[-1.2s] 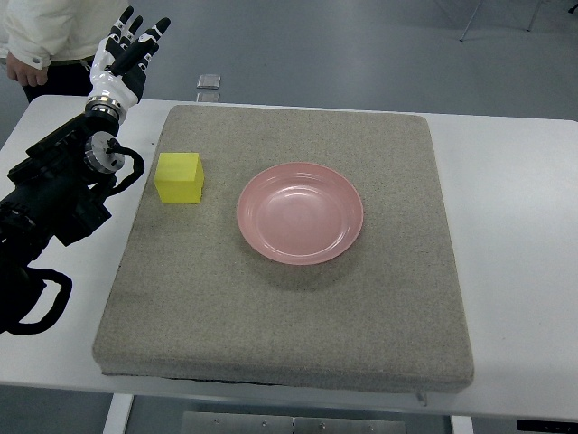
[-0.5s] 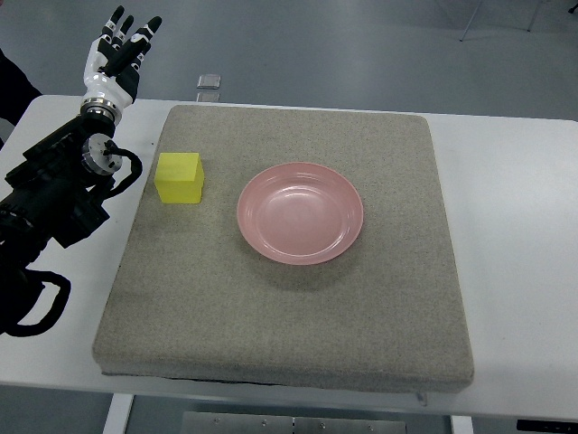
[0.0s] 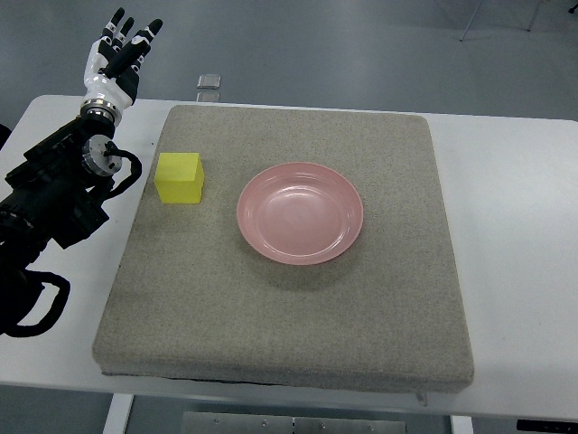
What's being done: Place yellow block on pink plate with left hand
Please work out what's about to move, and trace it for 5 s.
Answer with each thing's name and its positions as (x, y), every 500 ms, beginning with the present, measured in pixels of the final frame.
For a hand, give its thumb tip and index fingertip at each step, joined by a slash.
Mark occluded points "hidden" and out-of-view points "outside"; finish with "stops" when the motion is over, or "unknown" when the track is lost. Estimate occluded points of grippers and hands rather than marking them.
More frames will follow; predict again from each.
yellow block: (179, 178) (179, 178) (179, 178) (179, 178) (179, 178) (179, 178) (179, 178) (177, 181) (174, 183) (194, 169) (228, 149)
white and black robot hand: (160, 22)/(122, 10) (177, 30)/(139, 11) (208, 78)/(196, 28) (188, 137)/(212, 78) (157, 175)/(201, 126) (164, 186)/(209, 144) (162, 195)/(207, 155) (170, 197)/(204, 167) (175, 196)/(195, 179) (195, 182)/(215, 165) (229, 163)/(249, 146)

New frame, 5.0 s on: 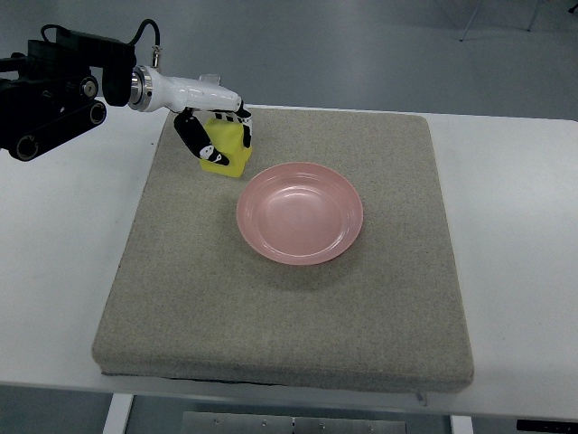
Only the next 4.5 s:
yellow block: (226, 148) (295, 164) (303, 188) (292, 202) (294, 202) stops
white and black robot hand: (227, 163)/(247, 146) (294, 181)/(316, 166) (301, 205)/(324, 192) (290, 219)/(312, 208) (287, 222)/(329, 199) (282, 201)/(346, 158) (250, 151)/(301, 97) (211, 135)/(239, 72) (194, 117)/(188, 60) (178, 85)/(141, 47)

